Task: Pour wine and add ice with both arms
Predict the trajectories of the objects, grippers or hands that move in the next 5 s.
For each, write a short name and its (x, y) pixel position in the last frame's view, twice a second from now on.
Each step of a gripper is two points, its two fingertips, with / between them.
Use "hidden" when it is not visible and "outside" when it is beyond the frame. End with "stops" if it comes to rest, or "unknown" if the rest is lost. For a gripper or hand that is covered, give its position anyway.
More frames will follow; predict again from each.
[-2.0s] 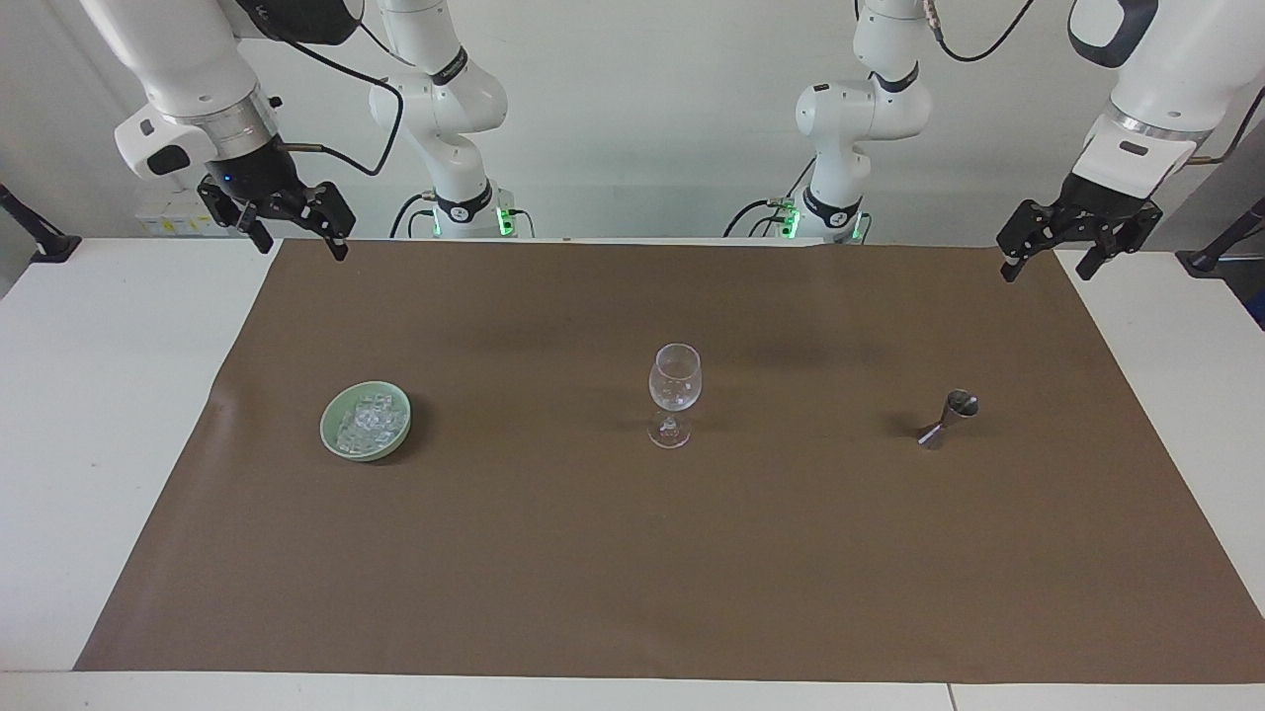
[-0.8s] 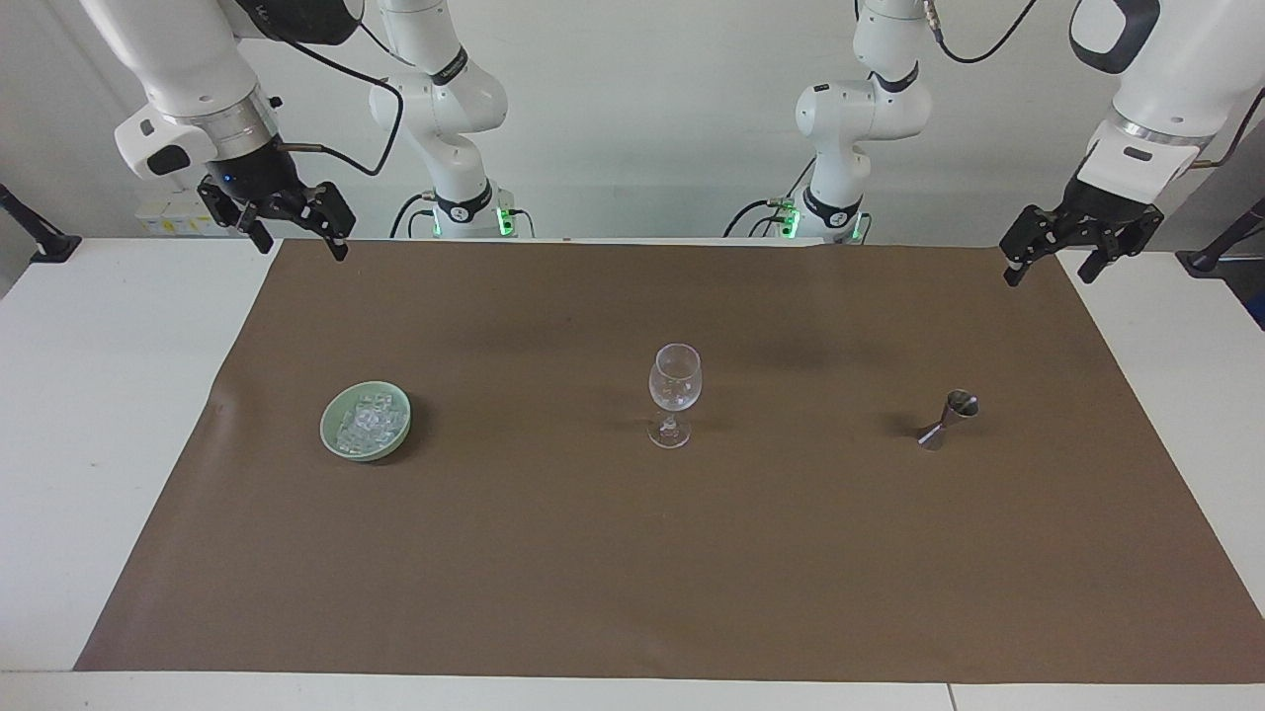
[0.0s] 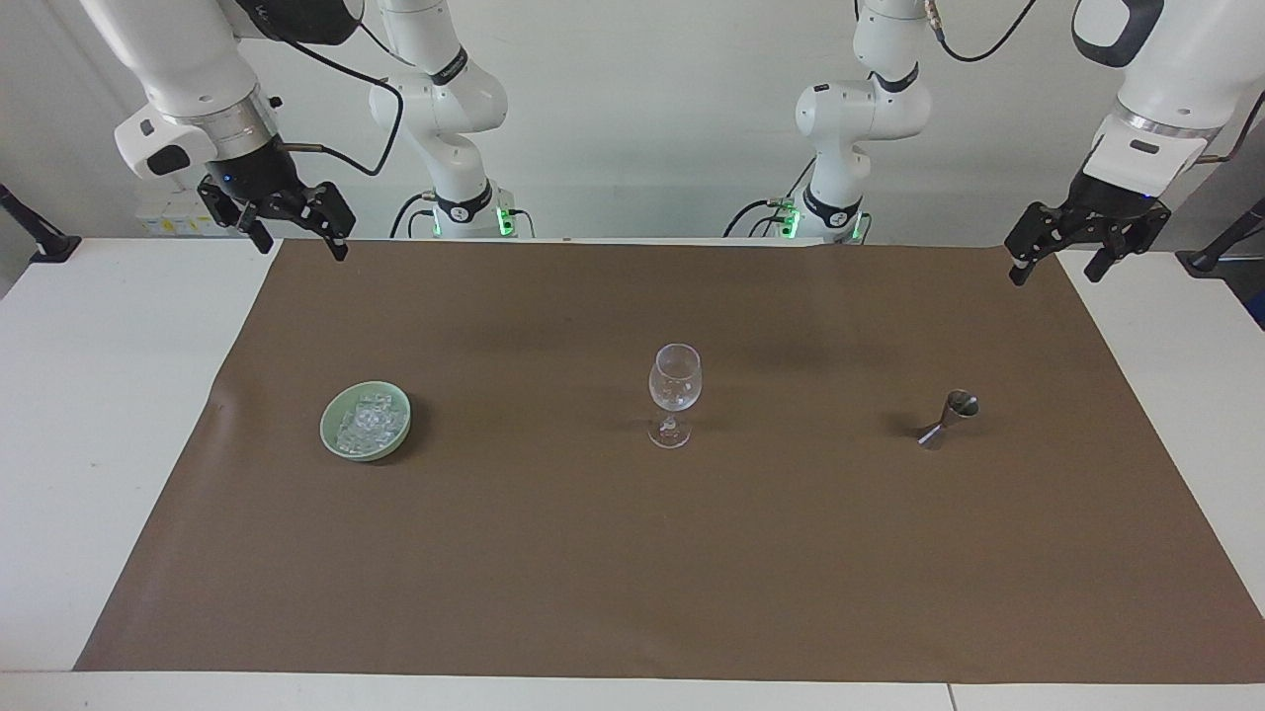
robot's left gripper: (1018, 280)/(1087, 277) (1015, 282)/(1084, 279) (1018, 281)/(1087, 278) (1028, 299)/(1096, 295) (1047, 337)/(1103, 332) (1053, 368)/(1084, 351) (1065, 394)/(1069, 363) (1077, 420)/(1052, 378) (1072, 424)/(1029, 381) (1046, 429)/(999, 389) (1005, 427)/(958, 391)

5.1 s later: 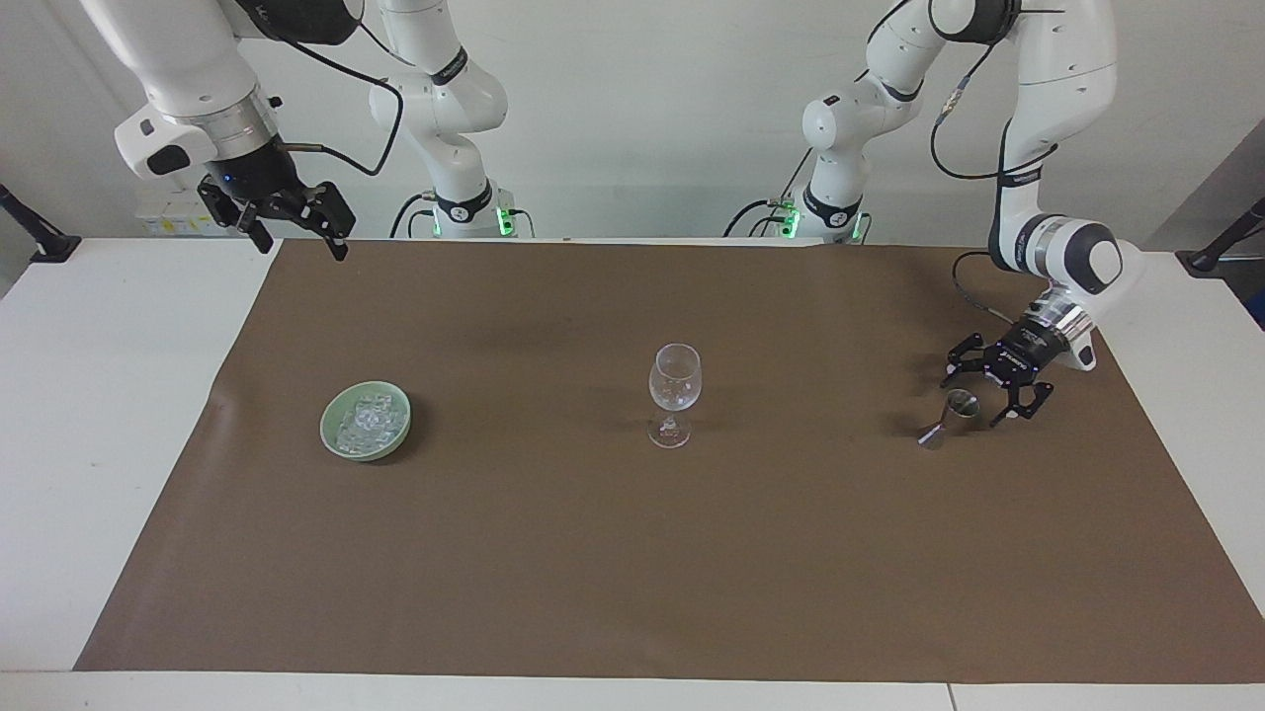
metal jigger: (947, 419) (947, 419) (947, 419) (947, 419) (947, 419) (947, 419) (947, 419) (948, 419) (953, 419) (966, 415) (996, 391)
robot's left gripper: (996, 426)/(950, 390) (977, 425)/(927, 395) (973, 434)/(919, 407) (973, 434)/(920, 409) (980, 436)/(928, 414) (977, 438)/(932, 418) (973, 439)/(932, 422) (960, 437)/(946, 431) (962, 436)/(949, 431) (982, 430)/(968, 425) (1003, 408)/(987, 402)

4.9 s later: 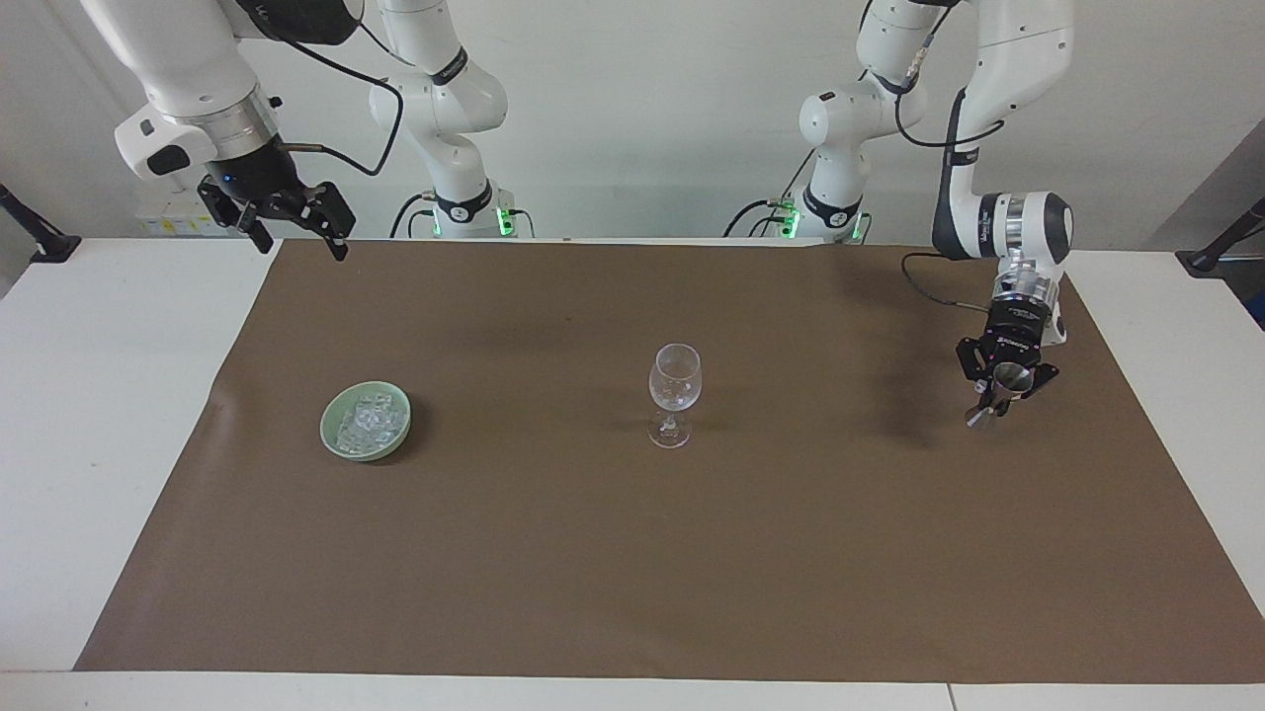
metal jigger: (996, 391) (986, 383) (871, 320) (794, 319) (775, 325) (746, 335) (737, 347) (746, 351) (747, 353) (739, 354) (729, 354)
robot's left gripper: (1004, 412)/(989, 406) (968, 372)/(952, 365) (887, 341)/(872, 332) (798, 338)/(785, 330) (763, 346)/(751, 340) (739, 350)/(729, 345) (745, 362)/(736, 360) (748, 365)/(742, 364) (749, 369)/(744, 368) (743, 367)/(740, 368) (735, 369)/(735, 370)

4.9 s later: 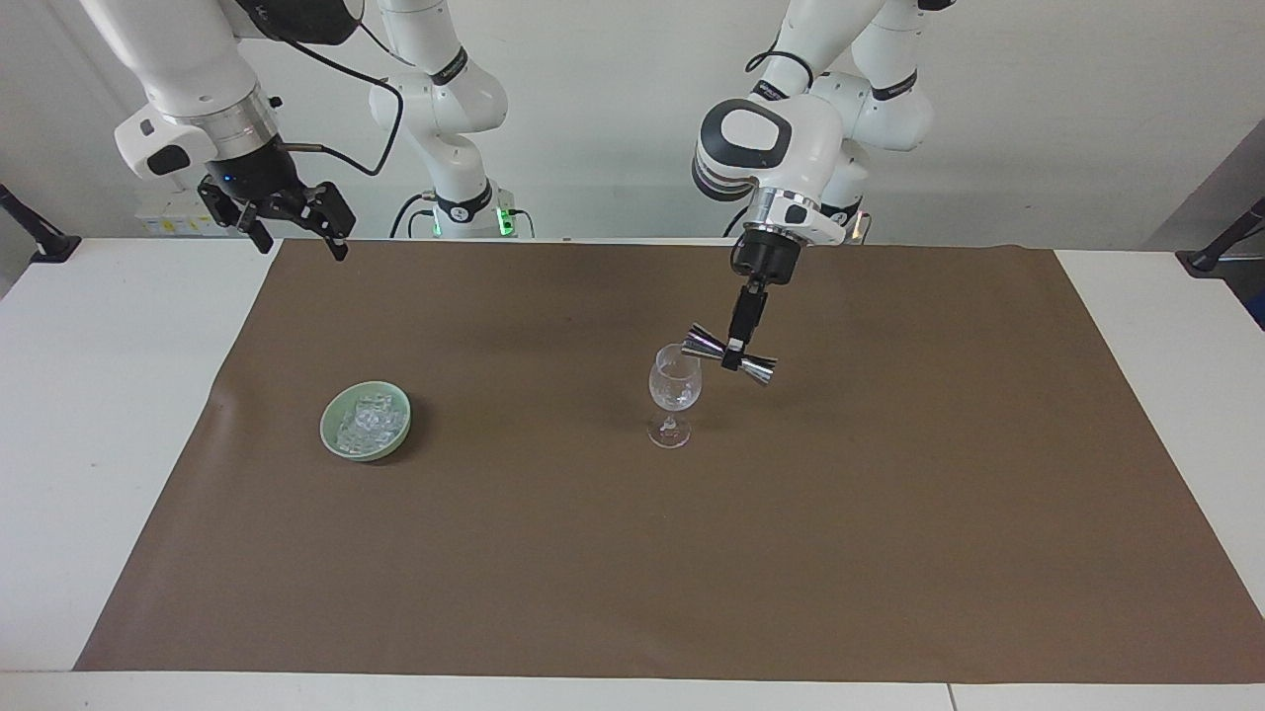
metal jigger: (729, 354) (729, 354) (737, 356) (777, 368) (842, 389) (891, 411) (953, 402) (981, 399) (1014, 411) (1009, 417) (995, 424)
robot's left gripper: (733, 369)/(733, 369) (732, 367)/(734, 368) (731, 369)/(733, 369) (770, 374)/(765, 374) (850, 402)/(838, 400) (911, 432)/(896, 428) (963, 422)/(946, 417) (1003, 417)/(987, 412) (1016, 431)/(1003, 426) (1002, 440)/(989, 435) (992, 443)/(980, 438)
robot's right gripper: (269, 248)/(339, 255) (269, 248)/(339, 255) (269, 248)/(339, 255) (269, 248)/(339, 255) (269, 248)/(339, 255) (269, 248)/(339, 255) (269, 248)/(339, 255) (269, 278)/(337, 282) (297, 339)/(361, 341) (314, 398)/(374, 399) (329, 419)/(385, 420)

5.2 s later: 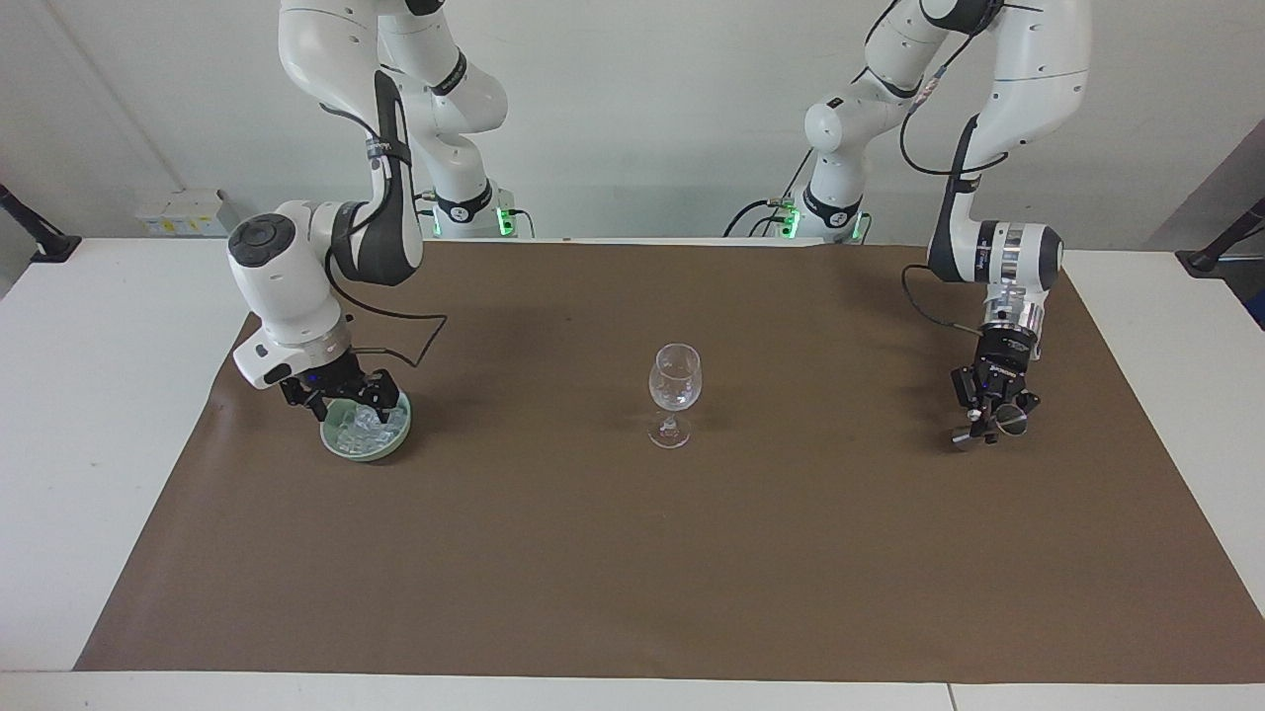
metal jigger: (990, 427) (983, 427) (980, 427) (980, 427) (987, 427) (1006, 438) (1020, 451) stops
clear ice cube: (364, 421) (364, 421) (364, 421) (364, 421) (357, 411) (369, 371) (441, 327) (548, 305) (619, 289) (657, 298) (678, 328)
robot's left gripper: (991, 443)/(979, 438) (996, 444)/(978, 436) (1013, 444)/(967, 426) (1020, 444)/(968, 424) (1056, 441)/(998, 421) (1085, 434)/(1020, 413) (1078, 434)/(1014, 413) (1056, 440)/(1002, 411) (1090, 446)/(1040, 410) (1070, 459)/(1026, 421) (1065, 456)/(1023, 418)
robot's right gripper: (335, 418)/(389, 419) (349, 423)/(384, 424) (352, 423)/(381, 424) (360, 424)/(373, 424) (343, 404)/(358, 404) (363, 350)/(378, 351) (433, 328)/(448, 330) (544, 306)/(559, 308) (613, 291)/(628, 292) (657, 304)/(672, 304) (673, 334)/(689, 333)

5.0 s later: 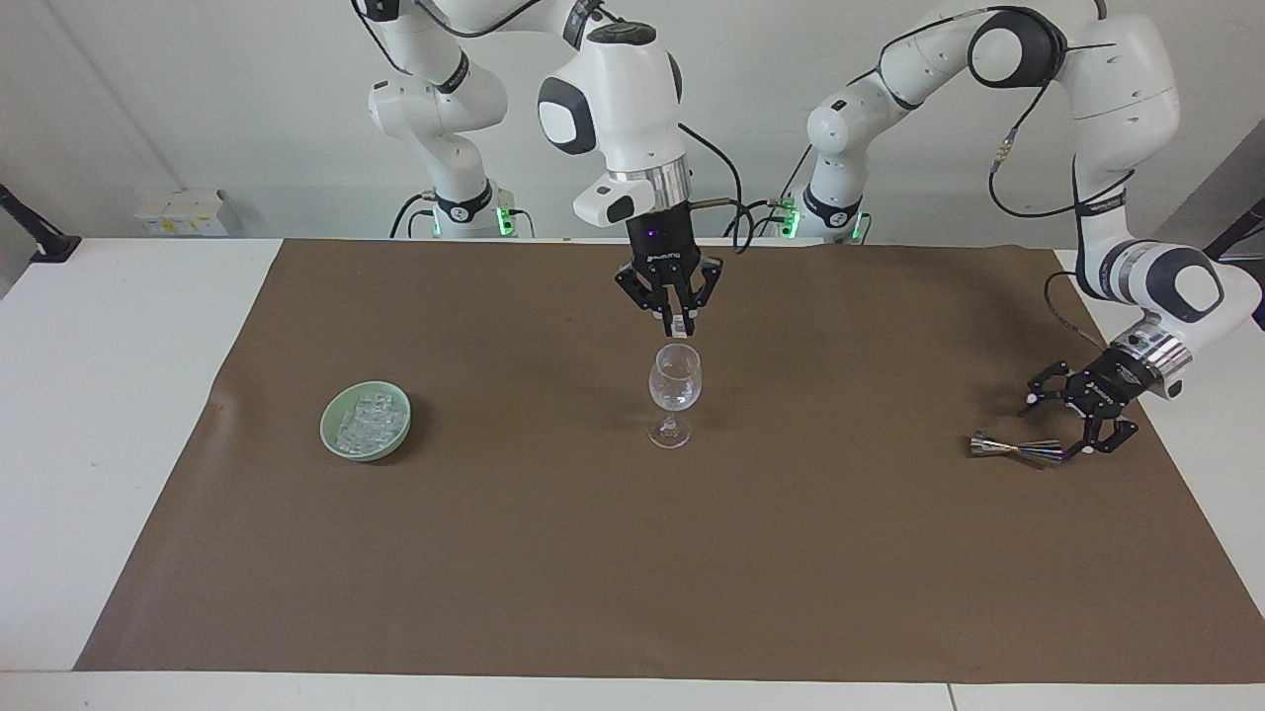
clear ice cube: (678, 328) (681, 354) (684, 358) (684, 360) (681, 367) (676, 391) stops
robot's left gripper: (1065, 456)/(1023, 418) (1051, 453)/(1017, 419) (1033, 445)/(1019, 430) (1038, 439)/(1035, 436) (1066, 431)/(1063, 428) (1057, 424)/(1055, 421) (1053, 430)/(1051, 427) (1041, 432)/(1041, 429) (1029, 433)/(1028, 427) (1026, 442)/(1024, 416) (1034, 431)/(1034, 401)
robot's right gripper: (673, 334)/(689, 333) (677, 362)/(692, 361) (680, 364)/(695, 363) (677, 366)/(692, 365) (676, 366)/(692, 366) (661, 364)/(706, 361) (638, 359)/(702, 358) (547, 343)/(615, 349) (494, 317)/(563, 329) (437, 283)/(502, 301) (338, 260)/(397, 281)

